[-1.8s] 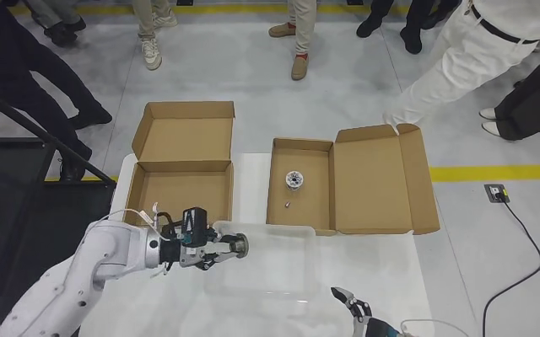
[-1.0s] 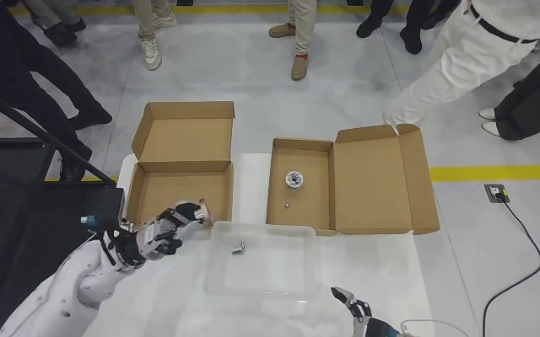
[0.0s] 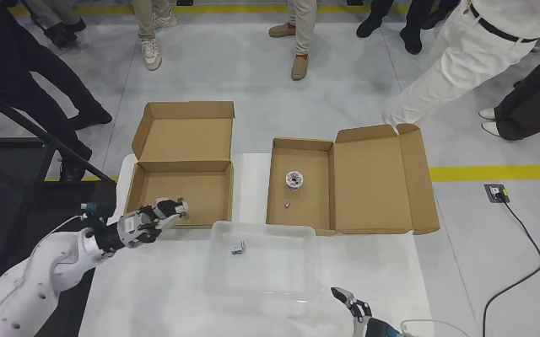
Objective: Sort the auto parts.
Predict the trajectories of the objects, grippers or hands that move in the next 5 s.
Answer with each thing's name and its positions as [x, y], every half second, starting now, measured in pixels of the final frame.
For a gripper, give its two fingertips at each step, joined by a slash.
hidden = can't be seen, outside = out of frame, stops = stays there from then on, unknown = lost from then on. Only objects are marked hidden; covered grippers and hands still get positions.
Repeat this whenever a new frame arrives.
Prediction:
robot's left gripper: [179, 205]/[181, 214] [180, 201]/[183, 209] [170, 190]/[175, 196] [180, 191]/[184, 196] [187, 197]/[191, 202] [186, 196]/[191, 201] [188, 198]/[193, 204] [185, 189]/[197, 201] [198, 173]/[209, 187] [213, 190]/[219, 223] [221, 241]/[213, 298]

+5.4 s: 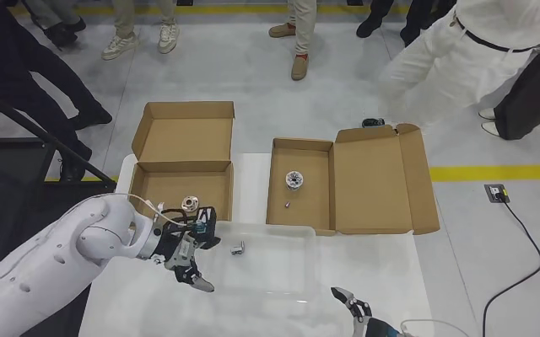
robot's left gripper: [218, 239]/[211, 295] [230, 240]/[218, 295] [236, 235]/[224, 286] [234, 233]/[227, 282] [235, 232]/[231, 271] [237, 238]/[235, 263] [236, 243]/[235, 260] [239, 243]/[238, 255] [238, 245]/[237, 255] [239, 245]/[237, 260] [237, 241]/[236, 262]

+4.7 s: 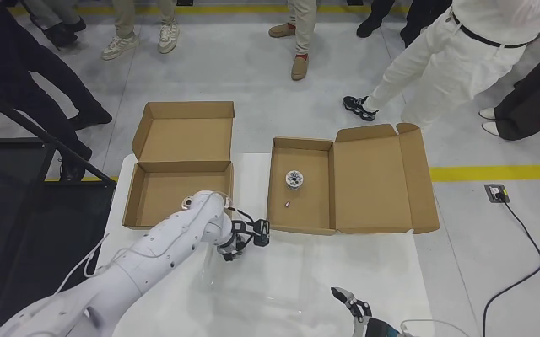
small metal flanged fitting: [238, 249] [238, 249] [238, 249] [244, 248] [246, 245] [242, 233] [228, 219] [217, 203] [191, 186] [181, 183] [183, 188]
robot's left gripper: [238, 243]/[236, 262] [238, 239]/[236, 261] [236, 244]/[235, 261] [240, 248]/[240, 249] [240, 247]/[240, 249] [237, 234]/[237, 236] [217, 218]/[218, 219] [215, 207]/[215, 208] [188, 188]/[188, 189] [180, 187]/[180, 188] [180, 190]/[180, 190]

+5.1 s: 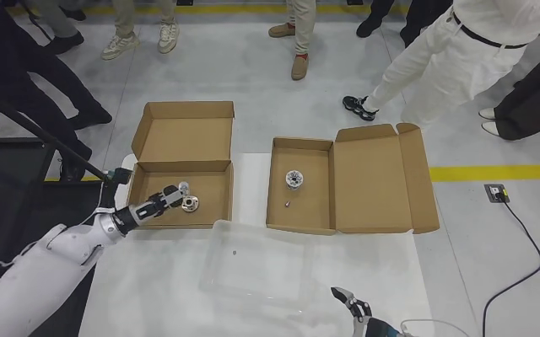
small metal flanged fitting: [183, 190] [184, 189] [183, 186] [184, 195] [184, 196] [183, 198] [184, 200] [186, 201] [187, 204] stops
robot's left gripper: [182, 191]/[182, 191] [183, 191]/[183, 191] [182, 188]/[182, 188] [182, 197]/[182, 197] [183, 196]/[183, 196] [181, 202]/[180, 201] [181, 200]/[181, 199] [183, 201]/[183, 201] [187, 203]/[187, 203] stops

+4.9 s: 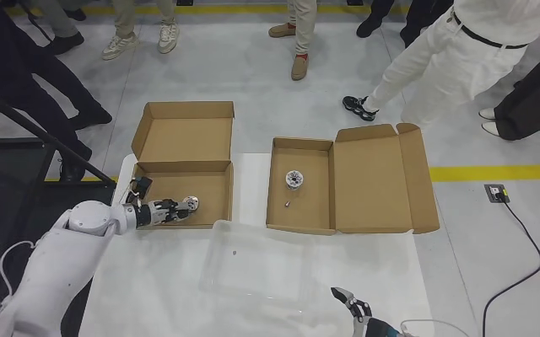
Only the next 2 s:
small metal flanged fitting: [190, 204] [190, 204] [192, 205] [204, 212] [211, 215]
robot's left gripper: [189, 206]/[189, 205] [188, 206]/[189, 205] [187, 206]/[188, 205] [185, 209]/[189, 200] [181, 199]/[186, 186]

